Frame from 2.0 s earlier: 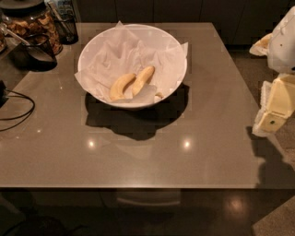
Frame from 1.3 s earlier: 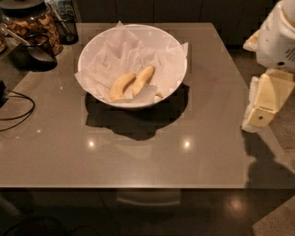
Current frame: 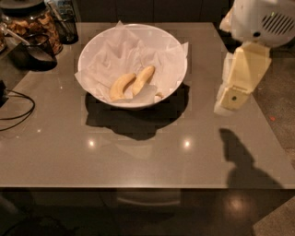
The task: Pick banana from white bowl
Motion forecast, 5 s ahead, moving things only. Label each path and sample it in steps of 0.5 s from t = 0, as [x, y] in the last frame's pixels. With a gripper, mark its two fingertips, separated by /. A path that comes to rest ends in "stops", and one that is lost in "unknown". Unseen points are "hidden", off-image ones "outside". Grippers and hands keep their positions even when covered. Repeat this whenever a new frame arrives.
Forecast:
robot gripper: [222, 112]/[221, 28] [205, 103]/[207, 16] [178, 87]/[188, 0] [149, 71]/[163, 0] [131, 63]/[149, 0] [120, 63]/[142, 2] [110, 66]/[138, 7] [111, 68]/[145, 24] [119, 73]/[153, 42] [124, 81]/[155, 54] [129, 87]/[158, 66]

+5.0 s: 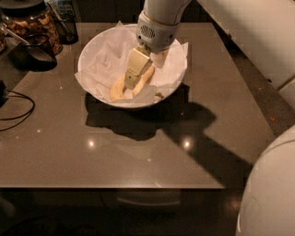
robot gripper: [129, 87]/[158, 66] [130, 89]/[158, 68] [130, 89]/[158, 69] [132, 90]/[157, 72] [134, 90]/[153, 77] [133, 92]/[152, 79] [133, 93]/[152, 80] [132, 94]/[151, 82] [132, 96]/[151, 84] [132, 97]/[150, 86] [131, 97]/[150, 87]

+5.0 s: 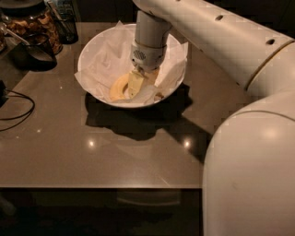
yellow banana with dark stem: [144, 83] [145, 82] [146, 82] [145, 81] [144, 80] [140, 73] [139, 69] [134, 61] [131, 54] [131, 55] [137, 69]
robot gripper: [131, 97]/[150, 87] [132, 97]/[147, 89] [133, 96]/[145, 90] [133, 96]/[144, 90] [133, 96]/[144, 89] [135, 90]/[145, 81] [136, 88]/[145, 78] [134, 79]/[143, 69] [133, 74]/[142, 63] [134, 76]/[143, 64] [139, 92]/[148, 77]

